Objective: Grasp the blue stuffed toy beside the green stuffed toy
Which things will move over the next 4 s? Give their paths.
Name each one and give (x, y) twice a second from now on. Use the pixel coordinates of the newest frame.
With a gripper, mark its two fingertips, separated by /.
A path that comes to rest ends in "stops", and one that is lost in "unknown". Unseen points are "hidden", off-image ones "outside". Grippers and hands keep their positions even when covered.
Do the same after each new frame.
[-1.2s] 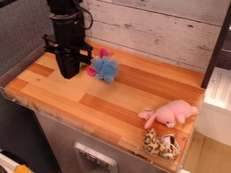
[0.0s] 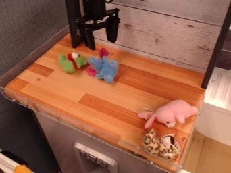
black robot gripper: (93, 49)/(113, 43) (97, 49)/(118, 42) (99, 58)/(123, 54) (103, 65)/(124, 59) (107, 67)/(125, 60) (108, 67)/(127, 60) (108, 66)/(128, 61) (109, 66)/(125, 60) (109, 65)/(116, 63)

